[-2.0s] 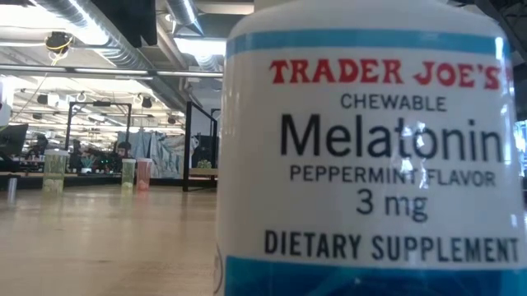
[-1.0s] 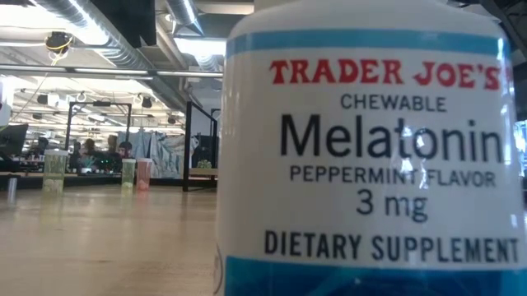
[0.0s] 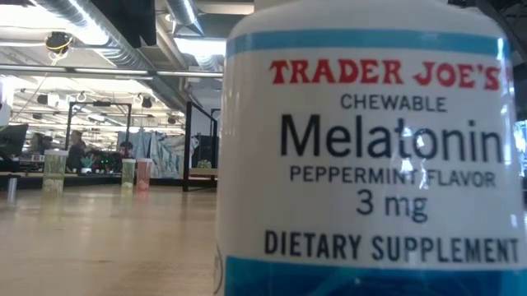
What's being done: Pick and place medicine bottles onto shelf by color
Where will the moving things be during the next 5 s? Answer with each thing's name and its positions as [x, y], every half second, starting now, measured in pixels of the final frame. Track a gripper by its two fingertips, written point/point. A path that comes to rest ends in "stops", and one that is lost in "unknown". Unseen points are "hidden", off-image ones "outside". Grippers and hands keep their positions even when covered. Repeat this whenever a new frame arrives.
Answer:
robot's left gripper: [140, 49]/[153, 47] [140, 49]/[153, 47] [140, 49]/[153, 47] [130, 49]/[141, 47] [104, 37]/[108, 30] [36, 14]/outside [11, 4]/outside [11, 4]/outside [10, 4]/outside [31, 5]/outside [96, 19]/[91, 7]
robot's right gripper: [341, 156]/[342, 155] [335, 148]/[336, 148] [332, 121]/[334, 122] [337, 69]/[335, 75] [357, 45]/[344, 54] [349, 25]/[334, 35] [361, 20]/[343, 37] [346, 20]/[337, 41] [321, 89]/[328, 100] [318, 114]/[326, 123] [320, 114]/[326, 123]

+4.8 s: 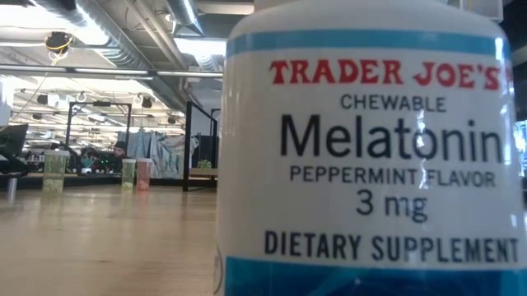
robot's left gripper: [74, 11]/outside [123, 21]/[112, 0] [125, 28]/[106, 4] [127, 26]/[109, 1] [127, 26]/[110, 1] [127, 26]/[110, 1] [128, 26]/[111, 1] [132, 23]/outside [135, 21]/outside stops
robot's right gripper: [320, 114]/[326, 123] [323, 116]/[329, 124] [323, 116]/[328, 124] [323, 116]/[328, 123] [309, 106]/[319, 118] [310, 114]/[320, 125] [308, 112]/[323, 130] [303, 127]/[318, 140] [304, 135]/[320, 145] [304, 145]/[320, 153] [301, 143]/[313, 150]

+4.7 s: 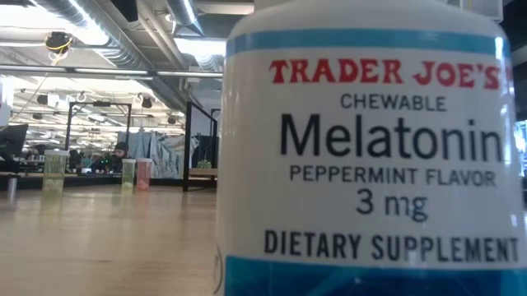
robot's left gripper: [136, 20]/outside [136, 20]/outside [136, 20]/outside [136, 20]/outside [137, 20]/outside [173, 23]/[167, 9] [173, 24]/[175, 11] outside [157, 1]/outside stops
robot's right gripper: [302, 144]/[318, 152] [302, 144]/[311, 149] [302, 145]/[312, 150] [285, 112]/[293, 120] [271, 95]/[275, 102] [267, 98]/[270, 102] [253, 88]/[257, 93] [236, 95]/[238, 98] [221, 122]/[225, 122] [227, 125]/[230, 125] [223, 123]/[226, 124]

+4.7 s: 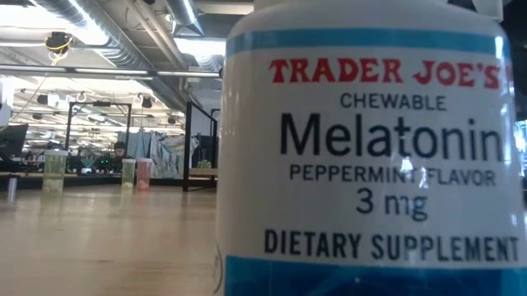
robot's left gripper: [157, 1]/outside [157, 1]/outside [157, 1]/outside [157, 1]/outside [162, 3]/outside [167, 7]/outside stops
robot's right gripper: [227, 125]/[230, 125] [222, 128]/[225, 129] [223, 131]/[225, 131] [223, 133]/[224, 131] [222, 132]/[223, 131] [222, 132]/[224, 131] [222, 133]/[224, 131] [220, 130]/[222, 131] [217, 125]/[219, 126] [222, 111]/[226, 111] [226, 112]/[232, 110]

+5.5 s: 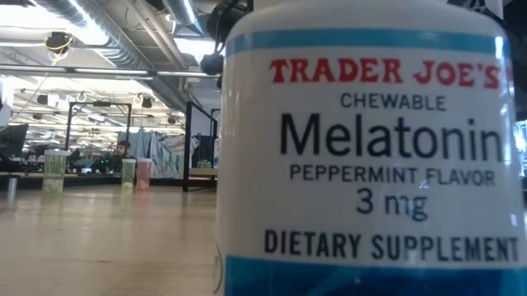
robot's right gripper: [221, 125]/[223, 124] [214, 143]/[214, 143] [217, 141]/[218, 141] [219, 141]/[219, 141] [220, 140]/[220, 140] [225, 145]/[225, 145] [221, 141]/[222, 141] [220, 140]/[220, 140] [224, 143]/[224, 143] [220, 139]/[221, 139] [226, 131]/[226, 131]

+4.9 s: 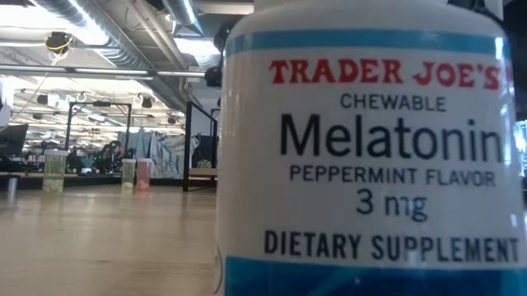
robot's left gripper: [167, 7]/outside [167, 7]/outside [168, 7]/outside [138, 7]/outside [52, 12]/outside [11, 43]/[15, 33] [45, 63]/[50, 58] [49, 120]/[54, 124] [54, 146]/[61, 152] [52, 154]/[61, 162] [56, 161]/[65, 168]
robot's right gripper: [222, 135]/[222, 135] [241, 100]/[241, 100] [277, 70]/[277, 70] [311, 34]/[311, 34] [327, 20]/[326, 20] outside stops

